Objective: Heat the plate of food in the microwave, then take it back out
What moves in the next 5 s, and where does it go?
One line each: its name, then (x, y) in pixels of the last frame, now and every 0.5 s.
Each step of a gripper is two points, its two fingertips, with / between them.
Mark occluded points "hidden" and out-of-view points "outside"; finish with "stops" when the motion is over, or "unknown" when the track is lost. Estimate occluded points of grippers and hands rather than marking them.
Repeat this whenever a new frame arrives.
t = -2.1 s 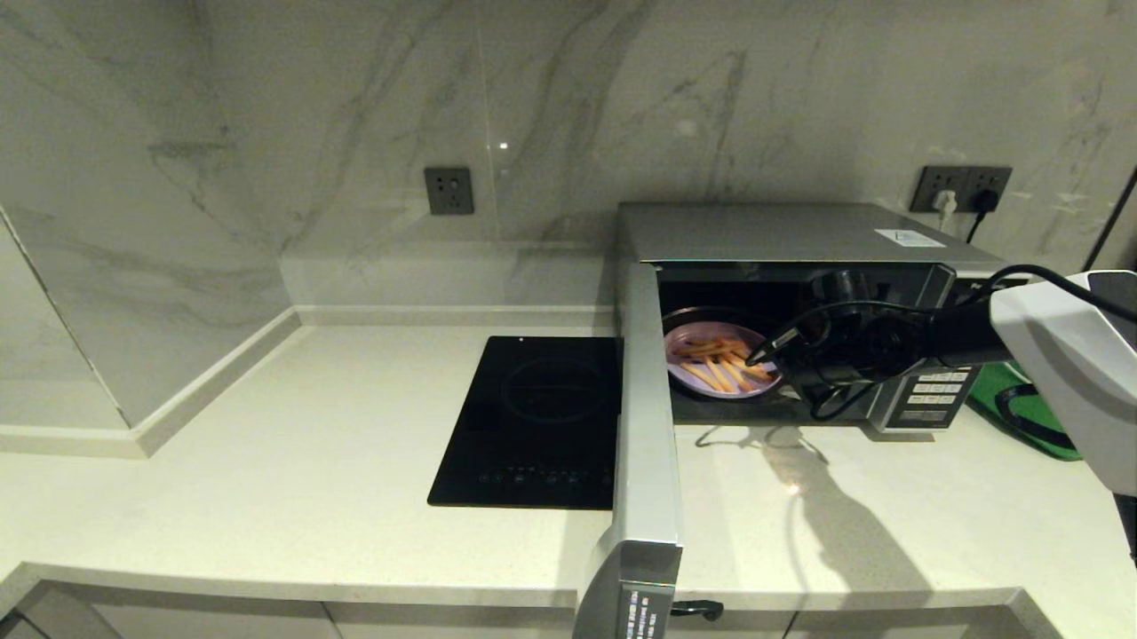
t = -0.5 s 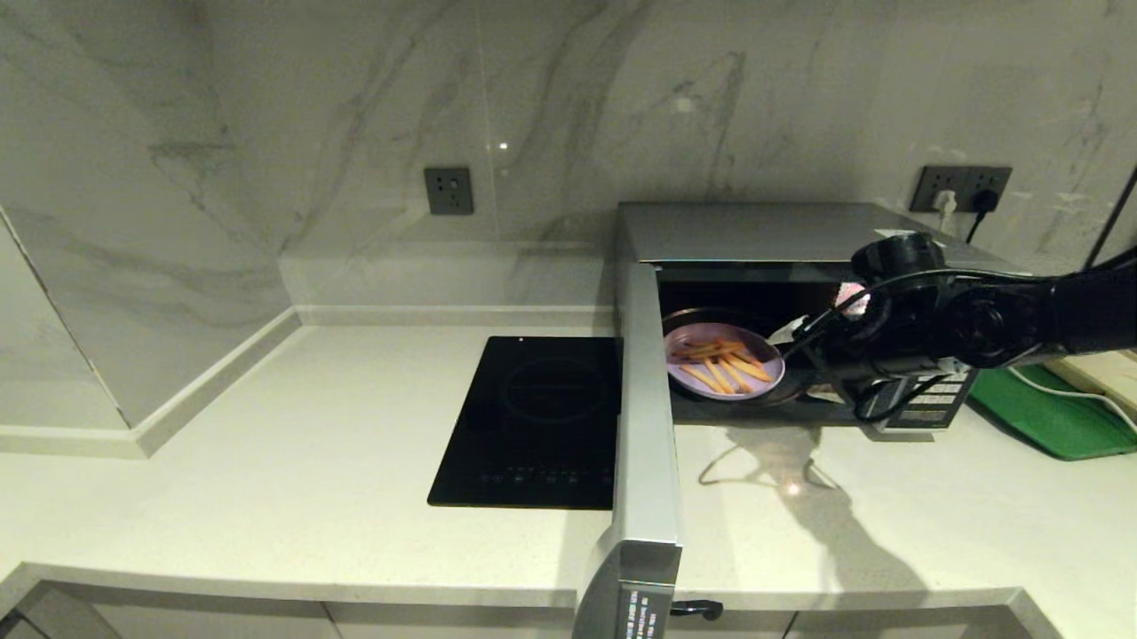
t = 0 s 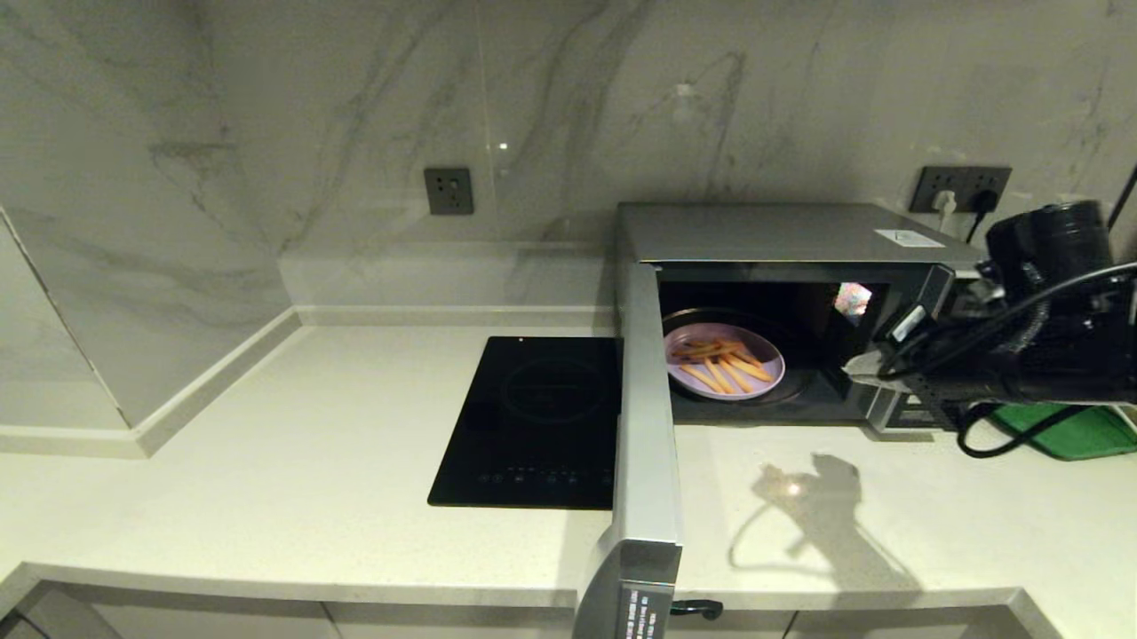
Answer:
silver-framed glass microwave door: (641, 454) (641, 454) (641, 454) (641, 454) (641, 454) (641, 454) (641, 454) (647, 457) (682, 464) (745, 458) (792, 432)
robot's right gripper: (854, 366)/(858, 370) (1037, 508)/(1039, 510) outside (909, 422)/(911, 421) (679, 488)/(682, 485) (550, 548)/(554, 544) (534, 532)/(537, 529) (561, 508)/(564, 505) (634, 486)/(636, 484) (775, 438)/(778, 436) (868, 419)/(871, 418)

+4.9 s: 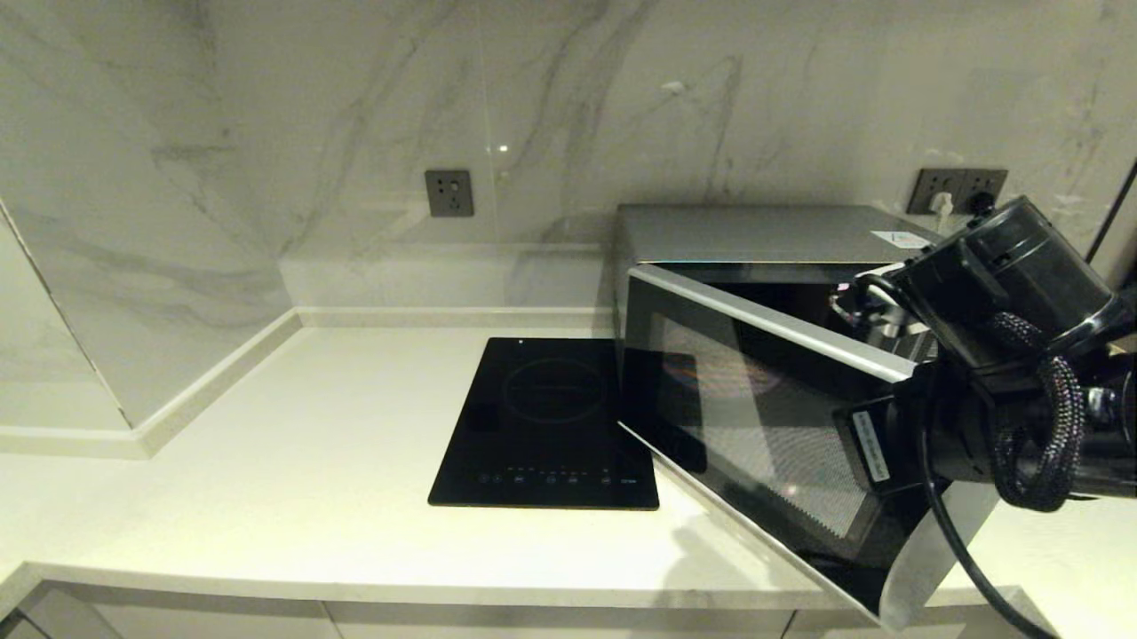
silver-framed glass microwave door: (791, 437) (803, 403) (801, 378) (795, 363) (791, 356) stops
robot's right gripper: (858, 424)/(861, 424) (905, 387)/(907, 387) (943, 352)/(946, 353) (936, 333)/(938, 334) (906, 309)/(908, 309) (895, 305)/(897, 305) (899, 291)/(901, 292) (895, 280)/(898, 280) (922, 279)/(924, 280) (956, 322)/(958, 323) (896, 363)/(898, 363)

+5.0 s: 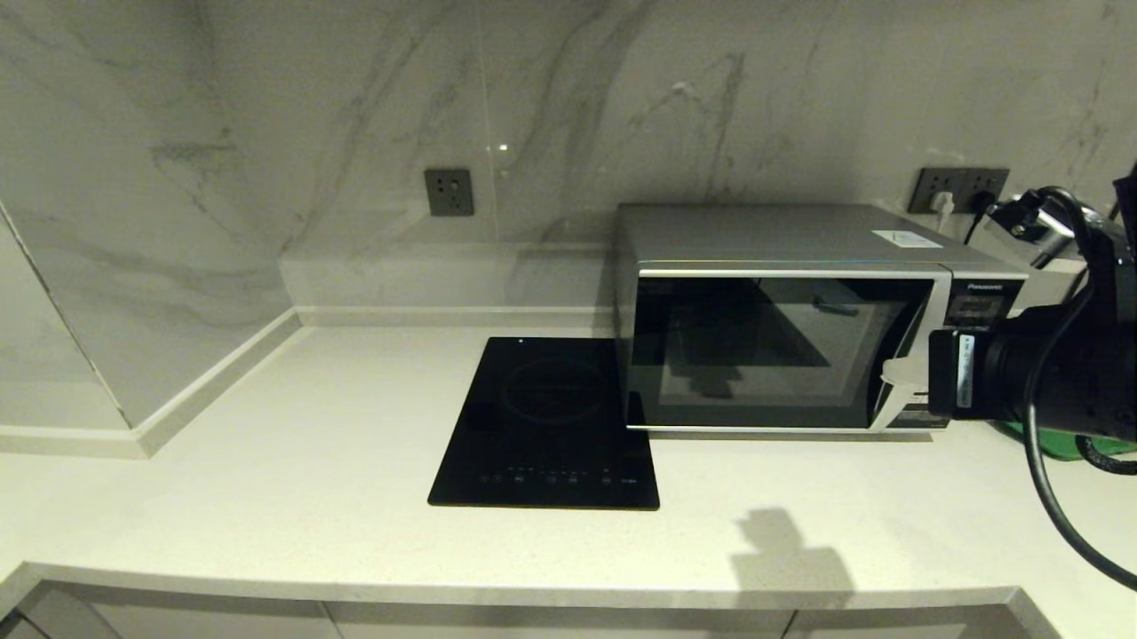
robot's right gripper: (896, 363)/(898, 363) (984, 392)/(987, 394) (1050, 462)/(1052, 464) (995, 478)/(997, 480) (955, 476)/(956, 478) (940, 456)/(941, 457) (929, 424)/(930, 425) (931, 413)/(932, 414) (932, 419)/(933, 420) (954, 445)/(955, 446) (1047, 439)/(1048, 440)

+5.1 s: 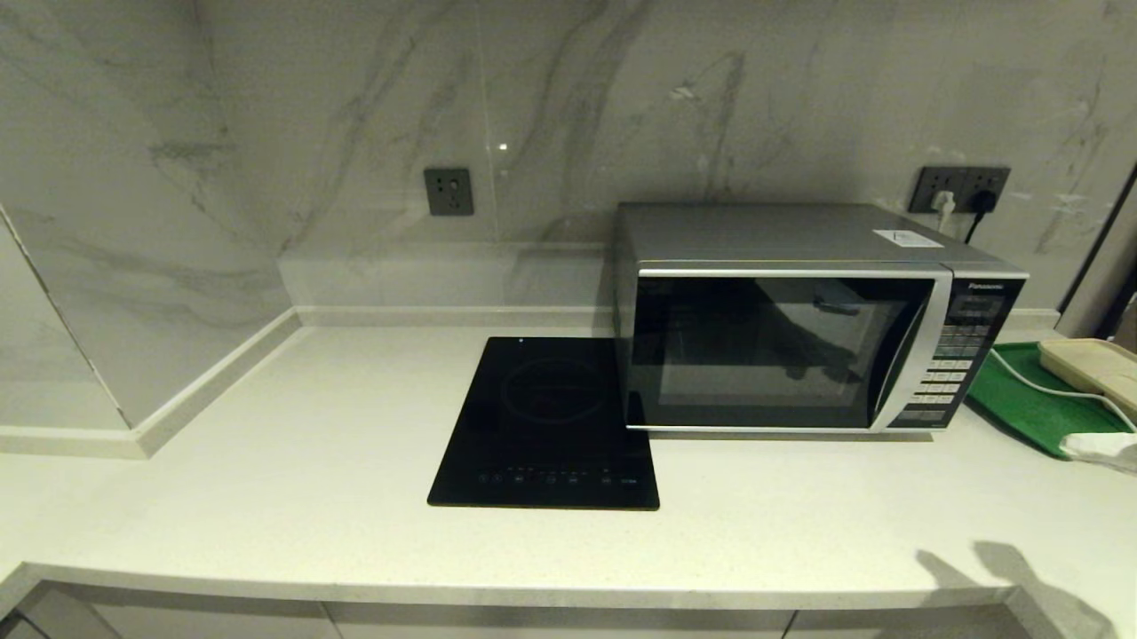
robot's right gripper: (1070, 443)/(1071, 444) (853, 299)/(853, 299) outside outside outside outside outside stops

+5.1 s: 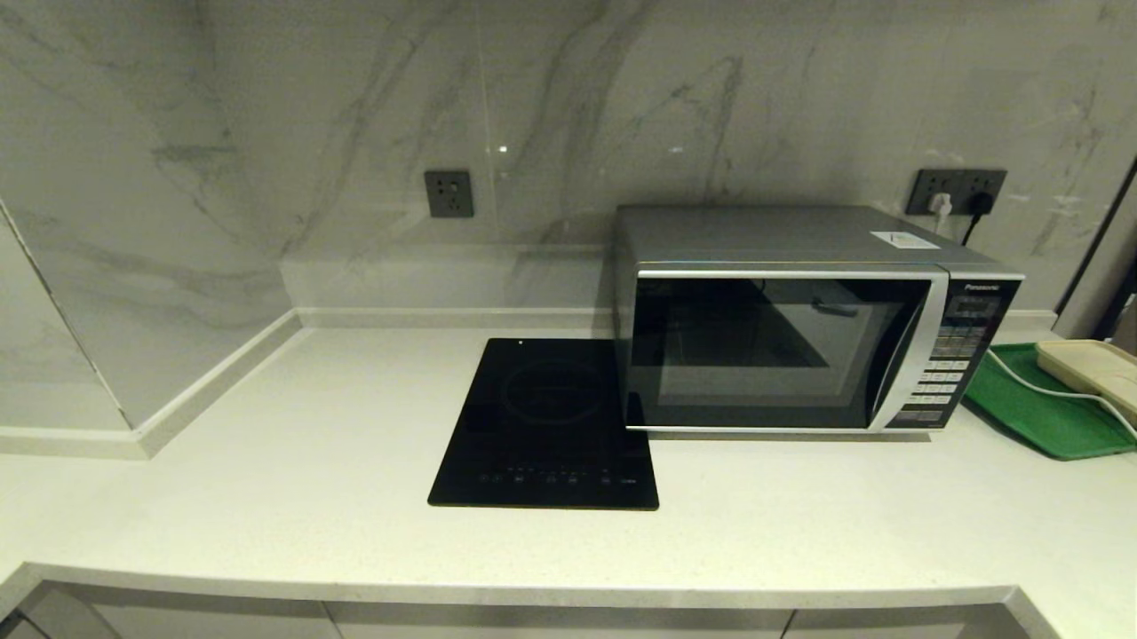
robot's right gripper: outside outside outside outside outside outside (1025, 385)/(1082, 388) (995, 390)/(1097, 411) (918, 373)/(1011, 395) (875, 354)/(955, 371) (899, 348)/(979, 366)

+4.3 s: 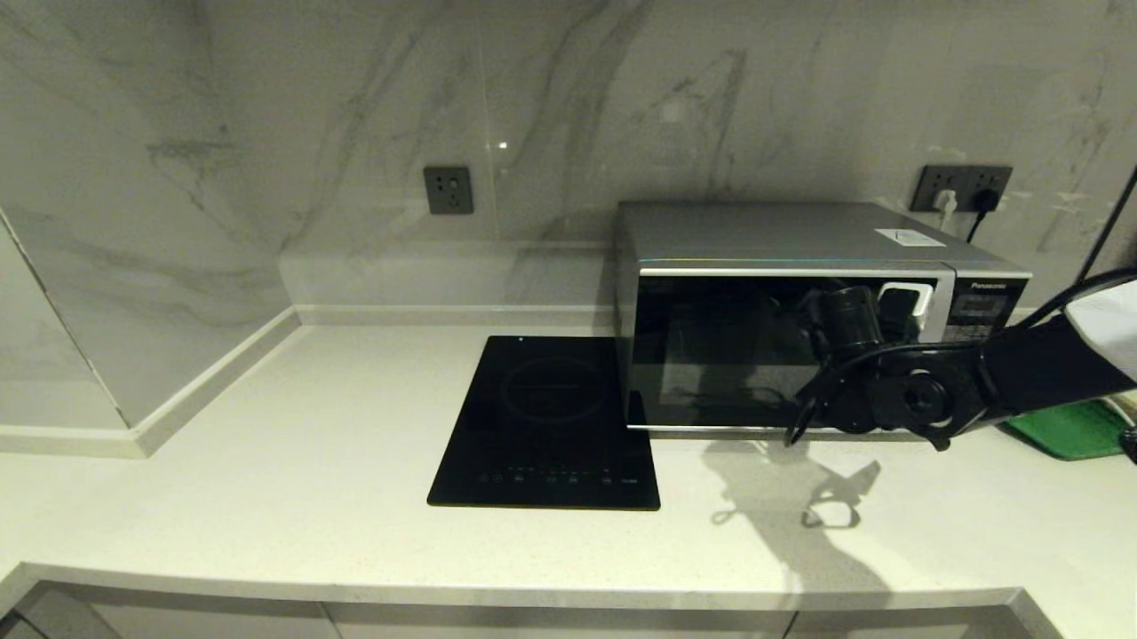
robot's right gripper: (879, 359)/(963, 378) (889, 348)/(969, 365) (917, 350)/(998, 370) (926, 358)/(1010, 381) (938, 360)/(1028, 384) (950, 359)/(1050, 384) (891, 361)/(994, 381) (916, 367)/(1013, 379) (1041, 237)/(1043, 238) (941, 229)/(943, 230) (920, 252)/(921, 254)

